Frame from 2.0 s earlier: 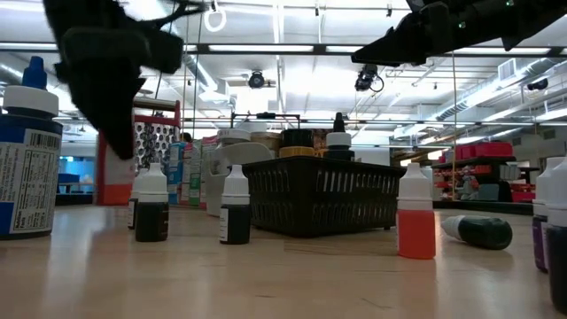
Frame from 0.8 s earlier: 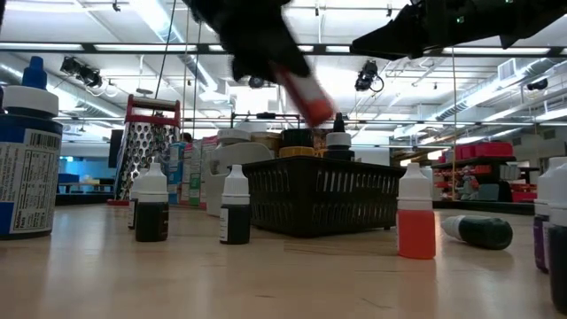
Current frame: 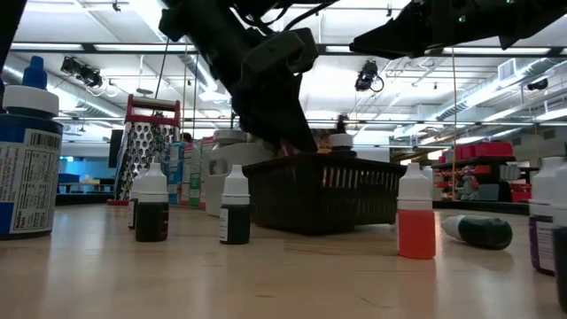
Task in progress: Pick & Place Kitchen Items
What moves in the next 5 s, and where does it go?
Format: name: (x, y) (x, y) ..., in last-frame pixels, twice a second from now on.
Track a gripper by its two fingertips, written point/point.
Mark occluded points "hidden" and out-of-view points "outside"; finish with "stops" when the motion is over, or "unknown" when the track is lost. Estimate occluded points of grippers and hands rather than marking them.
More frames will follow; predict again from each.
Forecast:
red squeeze bottle: (299, 161) (310, 165) (322, 167) (327, 169) stops
large blue squeeze bottle: (27, 159) (27, 159) (27, 159) (27, 159) (27, 159) (27, 159) (27, 159) (27, 159) (27, 159) (29, 159) (124, 89)
robot's left gripper: (306, 159)/(314, 154) (317, 170)/(322, 169) (323, 162)/(329, 164) (329, 134)/(337, 129) (285, 60)/(286, 38) (212, 18)/outside (164, 29)/outside (155, 67)/(135, 33) (101, 96)/(56, 57) (78, 152)/(26, 133) (167, 63)/(150, 32)
robot's right gripper: (354, 43)/(349, 48) (354, 44)/(349, 48) (354, 44)/(350, 49) (354, 42)/(349, 49) (351, 28)/(348, 38) stops

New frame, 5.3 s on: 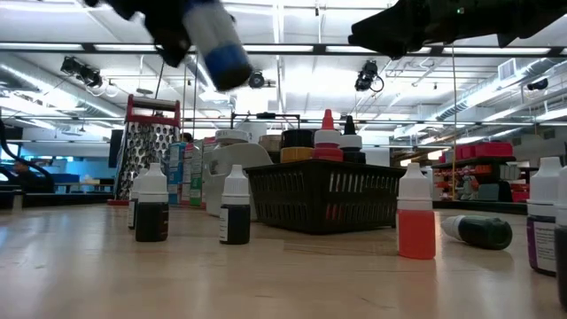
large blue squeeze bottle: (208, 27) (261, 103) (288, 139) (292, 172) (296, 184) stops
robot's left gripper: (232, 21)/outside (276, 97)/(276, 82) (304, 127)/(307, 117) (307, 116)/(309, 102) (298, 138)/(301, 127) (311, 119)/(313, 99) (286, 38)/(287, 19) (236, 71)/(232, 57) (218, 85)/(212, 68) (173, 171)/(162, 165) (161, 185)/(154, 179)
robot's right gripper: (352, 30)/(348, 40) (351, 29)/(348, 39) (351, 28)/(348, 38) (351, 28)/(348, 38) (352, 32)/(348, 43) (357, 29)/(350, 40) (376, 34)/(360, 50) (359, 41)/(342, 59) (318, 31)/(299, 55) (320, 16)/(298, 44) (322, 23)/(300, 48)

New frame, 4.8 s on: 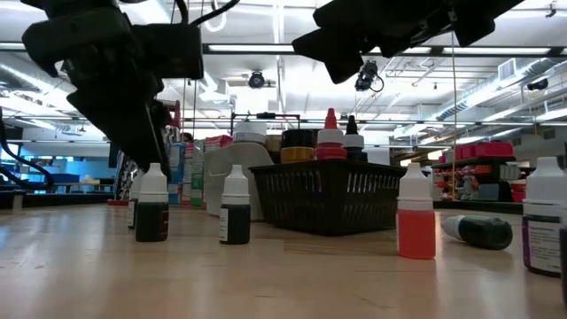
small dark dropper bottle with white cap: (140, 200) (140, 200) (140, 200) (217, 144) (269, 145) (283, 166) (290, 188) (297, 210) stops
robot's left gripper: (168, 182)/(162, 177) (160, 191)/(153, 186) (150, 213)/(143, 213) (217, 173)/(214, 170) (288, 129)/(289, 124) (290, 136)/(289, 130) (301, 126)/(300, 122) (305, 121)/(305, 116) (308, 117)/(309, 112) (312, 112)/(312, 107) (312, 112)/(313, 107)
robot's right gripper: (321, 21)/(299, 47) (322, 23)/(300, 49) (322, 24)/(300, 49) (322, 24)/(300, 49) (323, 26)/(301, 50) (324, 29)/(302, 53) (375, 55)/(356, 73) (525, 122)/(496, 131) (558, 163)/(534, 164) outside/(555, 192) outside/(554, 194)

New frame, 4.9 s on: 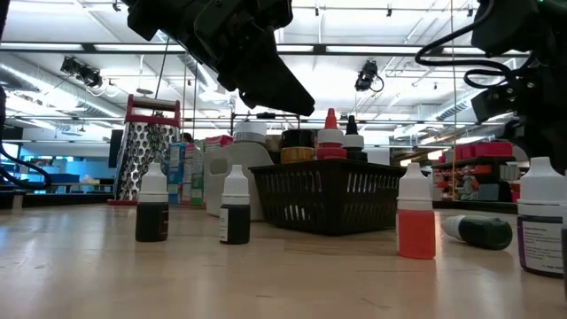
small dark bottle: hidden hidden (373, 70) (363, 124) (360, 168) hidden hidden hidden hidden hidden hidden
robot's left gripper: (312, 112)/(313, 107) (312, 112)/(312, 107) (311, 110)/(312, 105) (288, 55)/(289, 49) (278, 66)/(278, 59) (275, 70)/(275, 64) (275, 70)/(275, 64) (276, 70)/(277, 63) (276, 70)/(277, 63) (287, 55)/(289, 46) (290, 51)/(292, 42)
robot's right gripper: outside/(552, 194) outside/(561, 191) (423, 53)/(415, 65) (357, 112)/(350, 119) (355, 169)/(351, 169) (361, 171)/(353, 172) (394, 61)/(371, 84) outside outside outside outside

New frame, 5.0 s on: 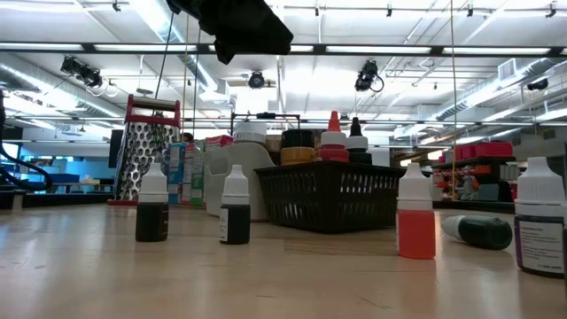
robot's left gripper: (290, 51)/(292, 42) (290, 51)/(292, 42) (292, 48)/(294, 38) (292, 48)/(294, 38) (292, 48)/(294, 38) (294, 43)/(297, 32) (303, 26)/(307, 12) (331, 50)/(335, 34) (343, 110)/(349, 100) (319, 142)/(326, 134) (321, 141)/(328, 132)

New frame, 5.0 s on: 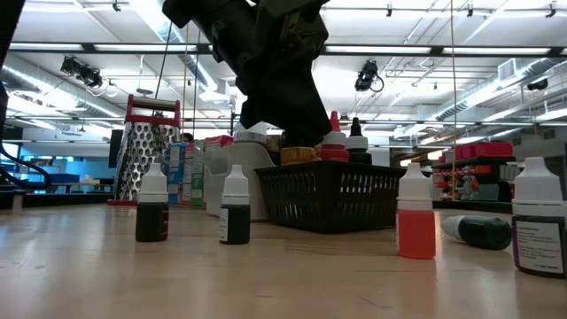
large blue squeeze bottle: (298, 186) (298, 186) (298, 186) (308, 186) (310, 186) (310, 186) (310, 186) (310, 186) (310, 186) (308, 186) (303, 186)
small dark dropper bottle with white cap: (294, 209) (294, 209) (294, 209) (306, 210) (309, 210) (309, 210) (309, 210) (309, 210) (308, 210) (305, 210) (300, 210)
small bottle with blue cap: hidden (482, 90) (409, 144) (379, 173) hidden hidden hidden hidden hidden hidden hidden
black plastic basket: (332, 197) (332, 197) (332, 197) (347, 197) (351, 197) (351, 197) (351, 197) (351, 197) (350, 197) (348, 197) (341, 196)
dropper bottle with purple label: (538, 217) (538, 217) (538, 217) (538, 217) (538, 217) (538, 217) (539, 217) (533, 217) (528, 217) (523, 217) (522, 217)
robot's left gripper: (321, 141)/(328, 132) (318, 91)/(323, 80) (313, 89)/(317, 80) (313, 89)/(318, 79) (313, 89)/(318, 79) (332, 73)/(339, 60) (319, 127)/(330, 111) (332, 124)/(345, 111) (333, 176)/(350, 170) (336, 180)/(353, 175) (335, 183)/(352, 177)
robot's right gripper: outside (443, 50)/(434, 55) (377, 120)/(375, 122) (370, 158)/(368, 158) (373, 143)/(368, 146) (383, 98)/(379, 102) (389, 109)/(383, 112) (388, 129)/(383, 130) (391, 167)/(393, 164) (392, 180)/(393, 176) (391, 169)/(386, 171)

